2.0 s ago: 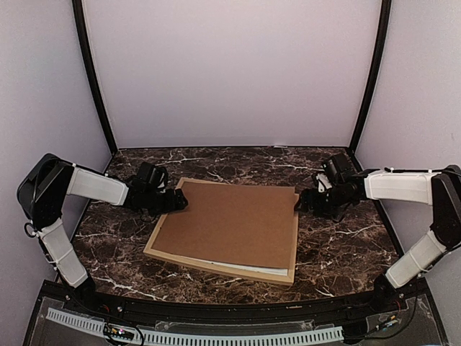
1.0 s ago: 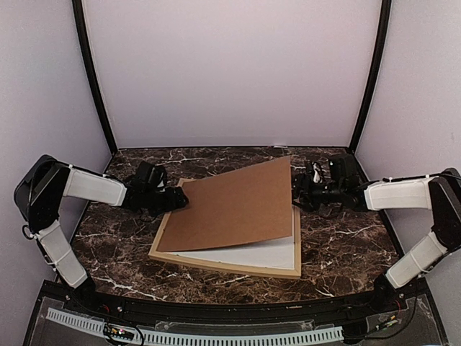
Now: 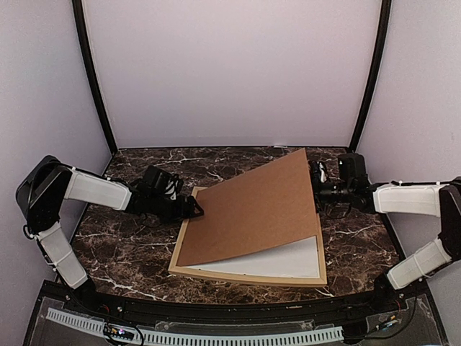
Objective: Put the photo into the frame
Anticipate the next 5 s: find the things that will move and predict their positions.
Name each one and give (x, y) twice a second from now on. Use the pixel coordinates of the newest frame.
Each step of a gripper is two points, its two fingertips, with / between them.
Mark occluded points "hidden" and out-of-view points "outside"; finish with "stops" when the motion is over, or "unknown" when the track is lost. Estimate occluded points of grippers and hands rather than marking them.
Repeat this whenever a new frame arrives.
brown backing board: (251, 211) (250, 210) (250, 209) (248, 206) (248, 206) (250, 212) (252, 214) (253, 218) (256, 217) (260, 206) (255, 196)
robot's left gripper: (185, 219)/(203, 214) (185, 219)/(203, 214) (184, 218)/(203, 213) (183, 218)/(202, 213) (183, 218)/(202, 213) (182, 218)/(201, 214) (182, 218)/(201, 214) (182, 218)/(201, 214) (176, 207)/(195, 202) (178, 200)/(195, 196) (188, 195)/(197, 188)
robot's right gripper: (284, 188)/(291, 200) (290, 182)/(296, 195) (294, 175)/(299, 189) (297, 169)/(301, 187) (299, 165)/(300, 185) (302, 159)/(300, 180) (298, 166)/(300, 180) (295, 187)/(297, 191) (298, 187)/(298, 187) (304, 171)/(304, 171) (304, 160)/(304, 160)

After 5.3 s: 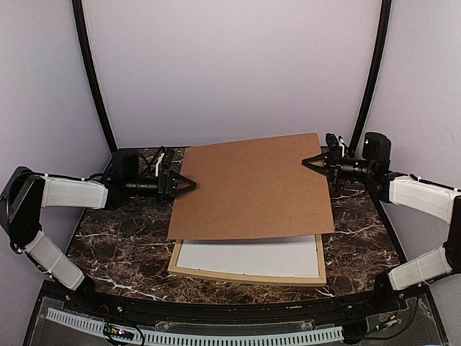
brown backing board: (252, 190) (251, 194) (248, 204) (247, 215) (245, 223) (244, 224) (245, 224) (245, 224) (246, 225) (247, 223) (250, 224)
robot's left gripper: (192, 191)/(196, 186) (191, 192)/(192, 190) (192, 194)/(192, 194) (192, 203)/(192, 202) (193, 213)/(193, 213) (194, 211)/(194, 211) (195, 210)/(195, 210) (196, 209)/(196, 209) (197, 210)/(197, 209) (198, 206)/(198, 206) (202, 209)/(202, 208)
robot's right gripper: (303, 163)/(303, 163) (303, 171)/(303, 171) (300, 185)/(304, 194) (303, 195)/(309, 204) (306, 198)/(314, 206) (310, 200)/(319, 207) (313, 204)/(323, 210) (311, 208)/(322, 214) stops

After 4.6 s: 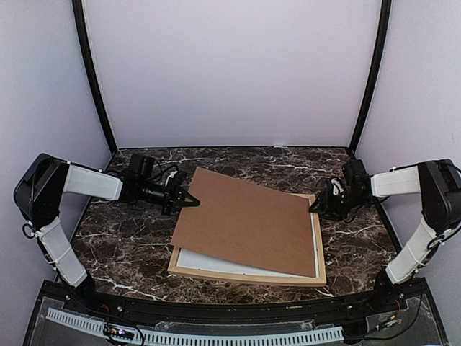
brown backing board: (248, 223) (251, 225) (250, 231) stops
robot's left gripper: (199, 205)/(199, 205) (203, 209)/(203, 209) (201, 225)/(206, 219) (197, 228)/(209, 220) (192, 227)/(207, 220) (189, 226)/(206, 220) (182, 224)/(201, 220) (172, 218)/(191, 217) (175, 193)/(195, 191) (198, 175)/(214, 173) (204, 186)/(219, 184)

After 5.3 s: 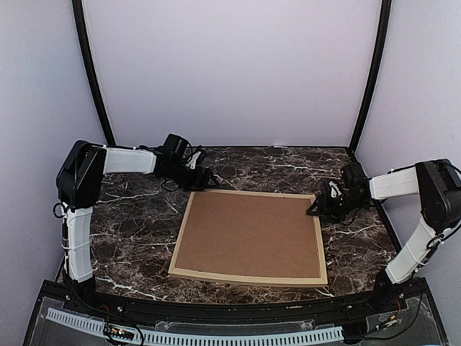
robot's left gripper: (205, 188)/(219, 186) (204, 189)/(218, 187) (200, 186)/(216, 184) (173, 200)/(191, 200) (166, 218)/(183, 220) (167, 221)/(184, 223) (169, 222)/(186, 225) (171, 222)/(189, 225) (172, 220)/(190, 225) (172, 219)/(191, 226) (184, 218)/(205, 227)
robot's right gripper: (307, 213)/(317, 218) (307, 213)/(317, 218) (307, 213)/(317, 218) (307, 213)/(317, 218) (307, 213)/(317, 218) (306, 213)/(315, 218) (305, 213)/(315, 217) (304, 208)/(313, 212) (302, 204)/(312, 208) (301, 203)/(311, 207) (295, 203)/(305, 207)

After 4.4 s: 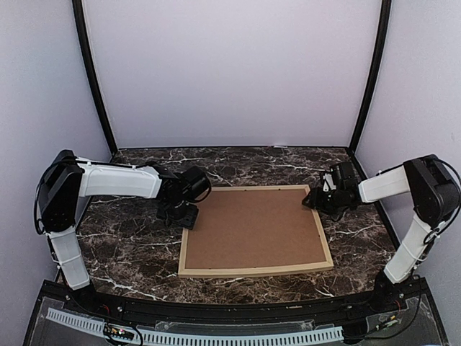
brown backing board: (254, 229) (251, 229) (235, 235) (228, 238) stops
light wooden picture frame: (254, 230) (251, 229) (235, 236) (228, 239) stops
robot's left gripper: (172, 219)/(191, 226) (177, 217)/(198, 226) (186, 220)/(209, 230) (160, 211)/(185, 213) (154, 221)/(173, 218) (144, 219)/(161, 217) (144, 222)/(160, 221) (147, 222)/(164, 220) (150, 221)/(166, 219) (153, 220)/(169, 220) (159, 221)/(178, 220)
robot's right gripper: (301, 203)/(311, 207) (298, 202)/(308, 206) (286, 207)/(295, 210) (286, 215)/(296, 218) (289, 214)/(300, 217) (289, 214)/(299, 216) (288, 213)/(299, 216) (288, 213)/(298, 216) (290, 214)/(296, 216) stops

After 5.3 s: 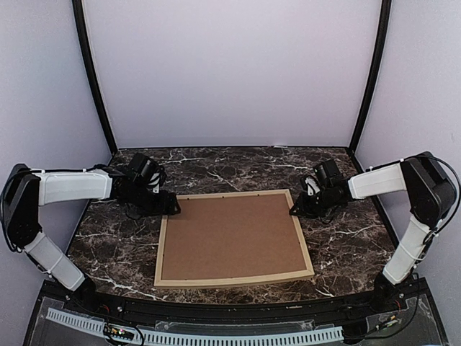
robot's left gripper: (160, 213)/(180, 211) (148, 215)/(167, 215) (146, 220)/(166, 220) (150, 221)/(169, 222) (155, 221)/(175, 221) (142, 226)/(163, 226) (137, 253)/(159, 251) (140, 256)/(162, 254) (152, 256)/(173, 255) (153, 245)/(173, 245) (158, 232)/(171, 231)

